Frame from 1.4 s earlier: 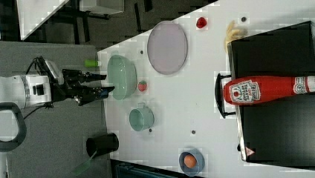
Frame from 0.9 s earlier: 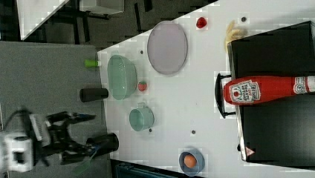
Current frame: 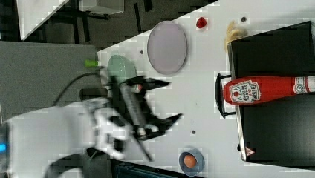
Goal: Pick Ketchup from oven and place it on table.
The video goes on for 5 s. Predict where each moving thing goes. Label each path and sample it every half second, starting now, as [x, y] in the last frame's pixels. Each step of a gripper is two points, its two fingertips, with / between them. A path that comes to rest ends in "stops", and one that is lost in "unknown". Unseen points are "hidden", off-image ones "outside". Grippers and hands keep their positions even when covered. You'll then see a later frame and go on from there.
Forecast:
red plush ketchup bottle: [268, 89] [268, 89] [270, 86] [271, 82] [273, 78] [243, 75] [212, 76] [186, 79] [161, 82] [165, 87] [184, 94]
black two-finger gripper: [170, 83]/[182, 115] [225, 79]/[232, 115] [241, 77]/[246, 109] [242, 76]/[247, 101] [244, 75]/[247, 94] [216, 73]/[220, 94] [191, 76]/[196, 97] [172, 82]/[177, 100] [153, 88]/[159, 103] [156, 91]/[163, 106] [170, 93]/[178, 108]

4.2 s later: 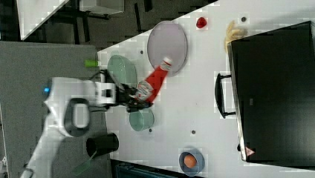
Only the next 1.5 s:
red plush ketchup bottle: [153, 83] [171, 89] [190, 96] [200, 103]
black two-finger gripper: [147, 90]/[153, 104] [160, 92]/[168, 107] [174, 94]/[182, 109] [169, 92]/[179, 107]

